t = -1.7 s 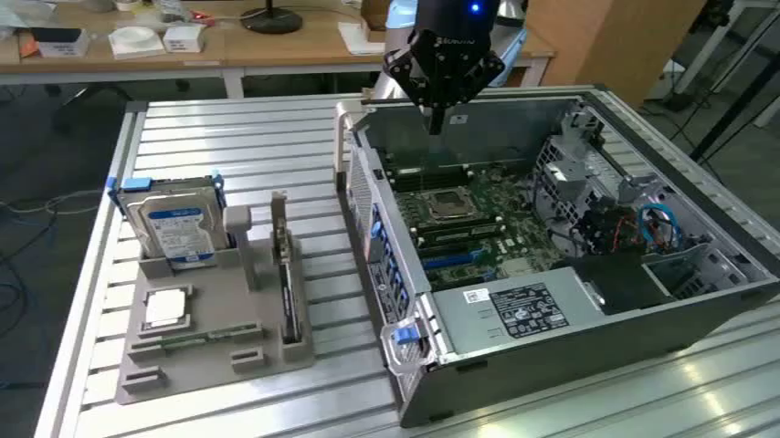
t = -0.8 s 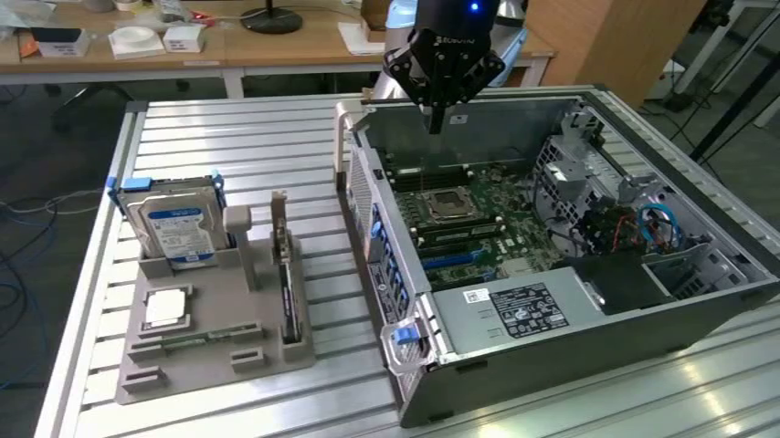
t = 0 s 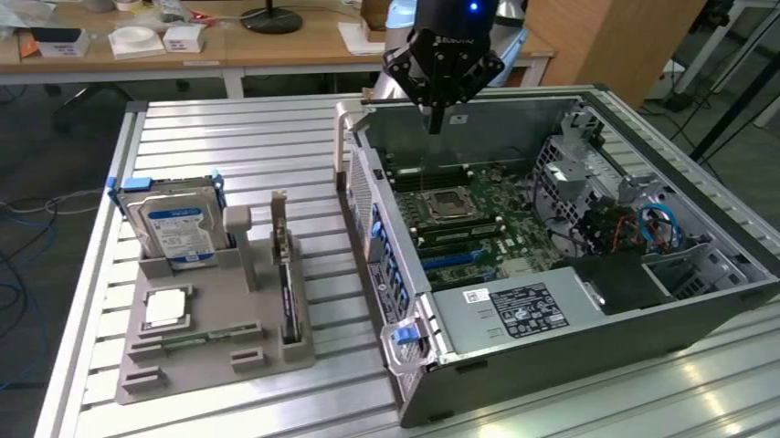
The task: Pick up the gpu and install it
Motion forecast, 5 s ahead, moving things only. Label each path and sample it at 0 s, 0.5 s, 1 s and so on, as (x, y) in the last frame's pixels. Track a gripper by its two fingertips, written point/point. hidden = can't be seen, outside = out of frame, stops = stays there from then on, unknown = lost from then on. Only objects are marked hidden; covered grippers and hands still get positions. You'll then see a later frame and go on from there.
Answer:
gripper: (431, 130)/(430, 130) (423, 131)/(423, 131) (413, 132)/(413, 132) (401, 134)/(400, 134) (385, 136)/(385, 136) (368, 138)/(368, 138) (349, 140)/(349, 140) (330, 143)/(329, 143) (310, 145)/(310, 145) (291, 147)/(290, 148) (286, 148)/(285, 148)

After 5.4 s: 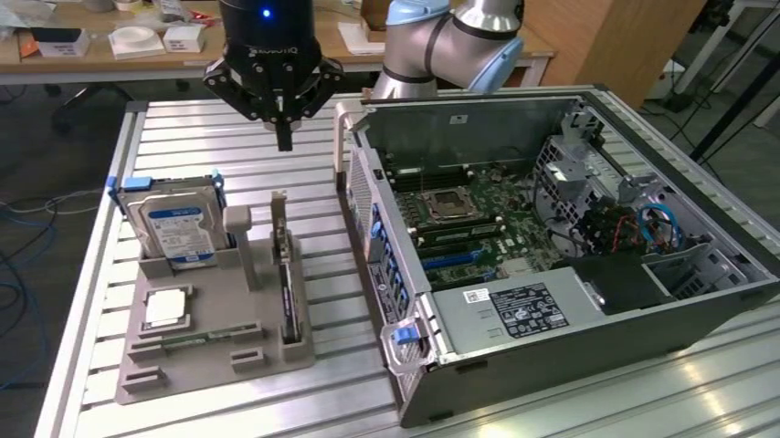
gripper: (286, 148)/(285, 148) (286, 148)/(285, 148) (295, 148)/(276, 149) (301, 151)/(271, 153) (303, 165)/(273, 167) (305, 181)/(275, 183) (307, 193)/(277, 196) (308, 203)/(278, 205) (309, 211)/(279, 213) (309, 217)/(280, 220) (309, 218)/(280, 221)

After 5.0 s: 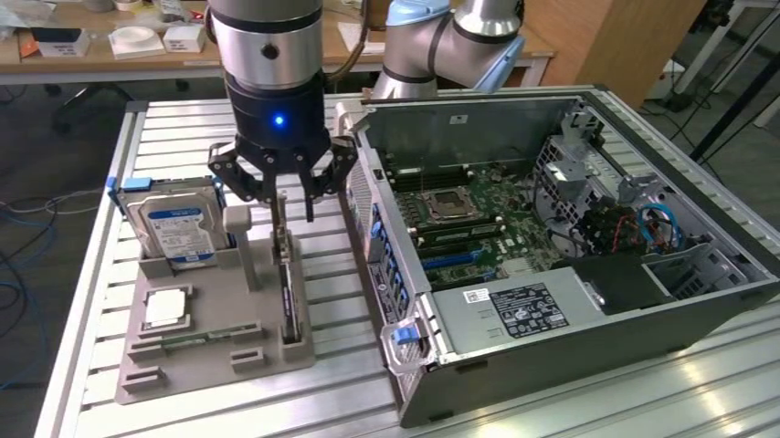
gripper: (309, 218)/(280, 221) (307, 223)/(278, 226) (305, 229)/(277, 231) (304, 234)/(276, 237) (302, 240)/(274, 243) (301, 251)/(273, 254) (302, 261)/(274, 264) (303, 269)/(276, 272) (304, 276)/(276, 280) (302, 281)/(275, 285) (301, 286)/(274, 289)

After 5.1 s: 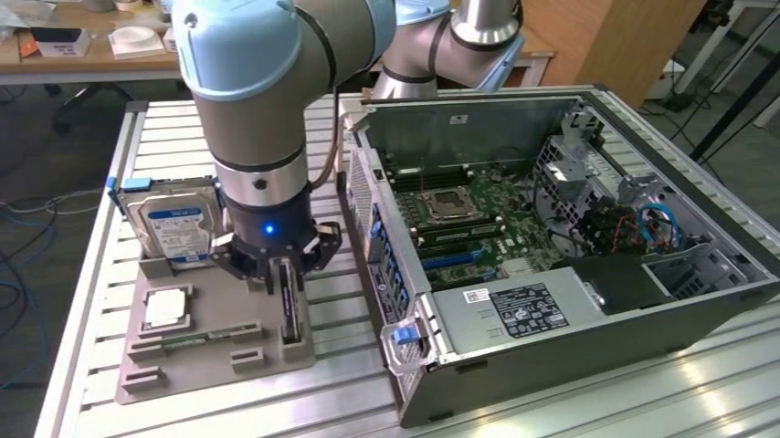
graphics card: (286, 273) (286, 273) (286, 273) (285, 273) (284, 266) (283, 257) (280, 246) (278, 232) (276, 218) (274, 205) (272, 191)
gripper: (301, 286)/(274, 290) (301, 288)/(275, 292) (298, 289)/(278, 291) (295, 289)/(281, 291) (294, 285)/(280, 287) (293, 274)/(278, 276) (291, 263)/(276, 265) (289, 250)/(274, 252) (287, 237)/(271, 239) (285, 223)/(269, 224) (284, 207)/(266, 209)

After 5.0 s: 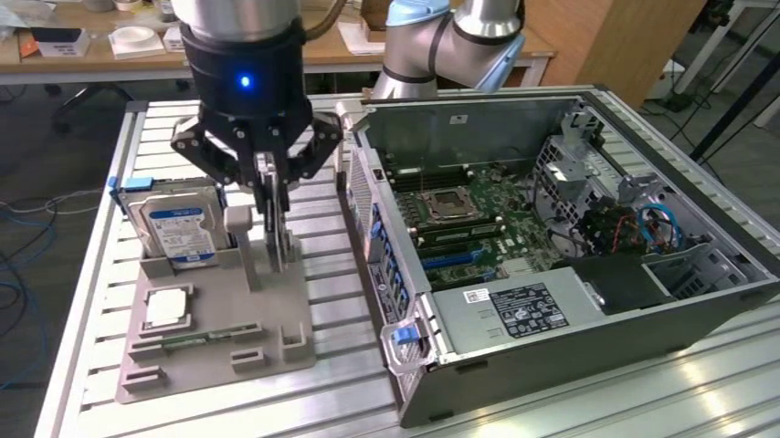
graphics card: (272, 191) (269, 175) (267, 158) (281, 153) (299, 150) (322, 147) (349, 145) (375, 142) (397, 140) (419, 137) (440, 137)
gripper: (284, 207)/(266, 209) (281, 191)/(263, 192) (279, 172)/(260, 174) (281, 169)/(262, 171) (305, 167)/(287, 168) (330, 164)/(312, 165) (354, 162)/(336, 163) (377, 160)/(360, 161) (400, 157)/(383, 158) (422, 155)/(406, 156) (443, 153)/(427, 154)

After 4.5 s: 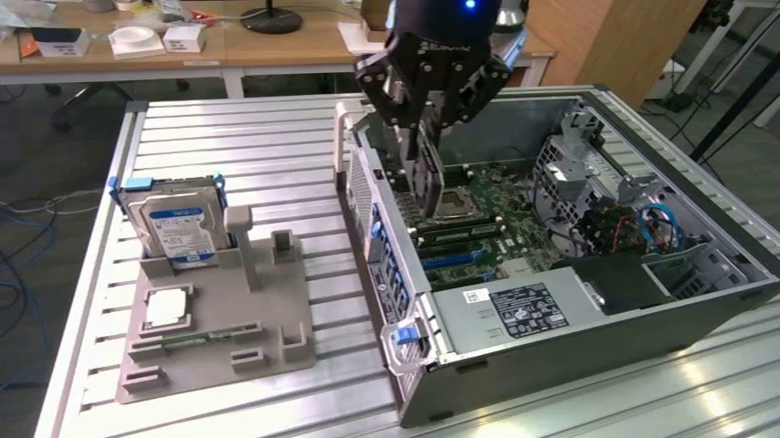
graphics card: (419, 137) (440, 137) (460, 137) (480, 136) (498, 136) (513, 135) (531, 131) stops
gripper: (422, 155)/(406, 156) (443, 153)/(427, 154) (463, 151)/(448, 152) (483, 149)/(469, 150) (502, 146)/(488, 147) (520, 143)/(506, 144) (539, 141)/(525, 142) stops

